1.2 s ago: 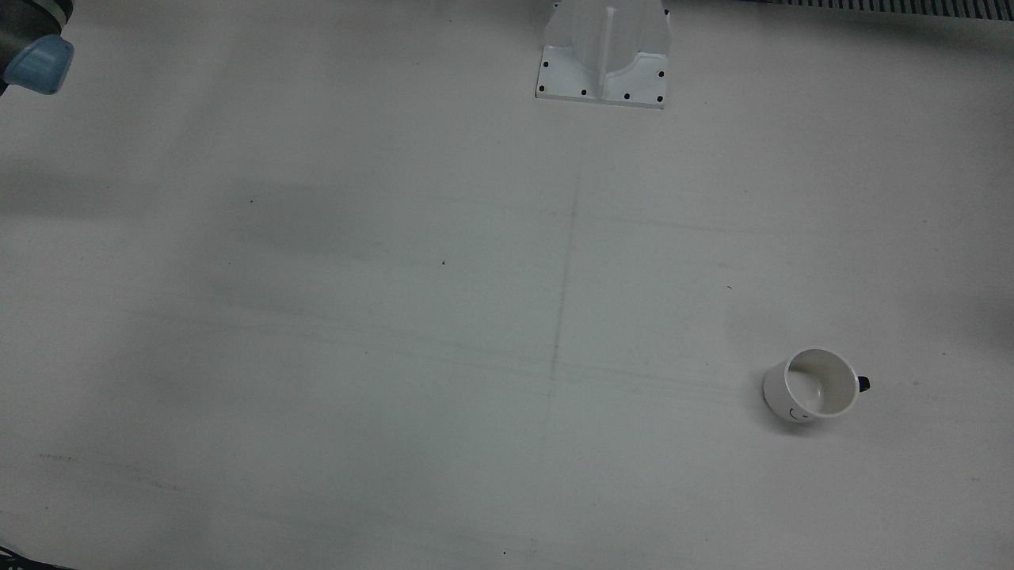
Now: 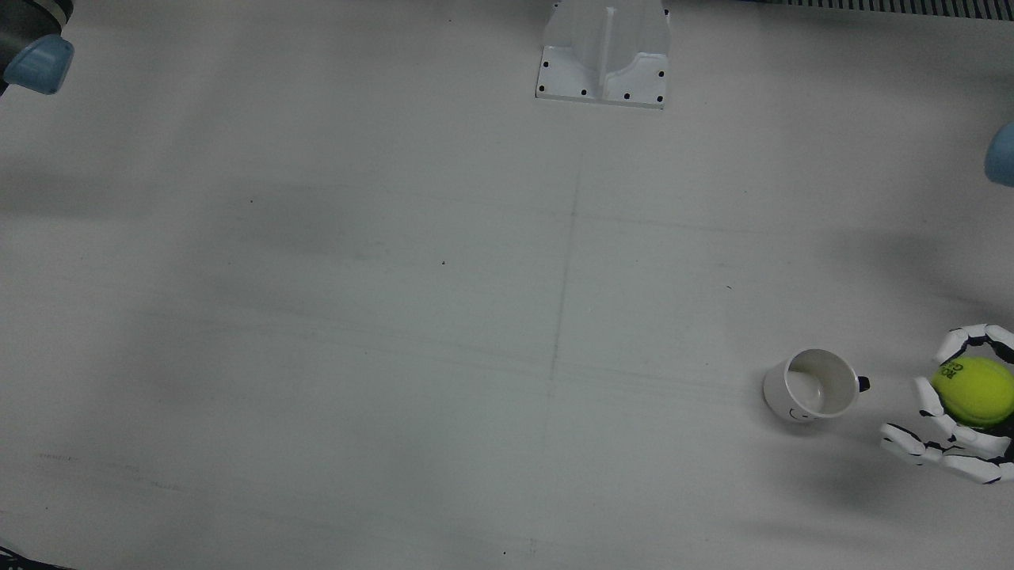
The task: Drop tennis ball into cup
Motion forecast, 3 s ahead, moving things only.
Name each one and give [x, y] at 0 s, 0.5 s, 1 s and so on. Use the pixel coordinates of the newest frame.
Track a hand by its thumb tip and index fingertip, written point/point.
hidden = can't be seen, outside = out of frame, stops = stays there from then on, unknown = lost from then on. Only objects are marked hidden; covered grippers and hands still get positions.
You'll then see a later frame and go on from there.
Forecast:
yellow tennis ball: [974, 391] [931, 382] [888, 373] [844, 364] [832, 374] [819, 384] [810, 391]
five-fingered robot hand: [938, 359]/[919, 380] [899, 352]/[871, 391] [861, 344]/[823, 401] [822, 336]/[775, 412] outside outside outside

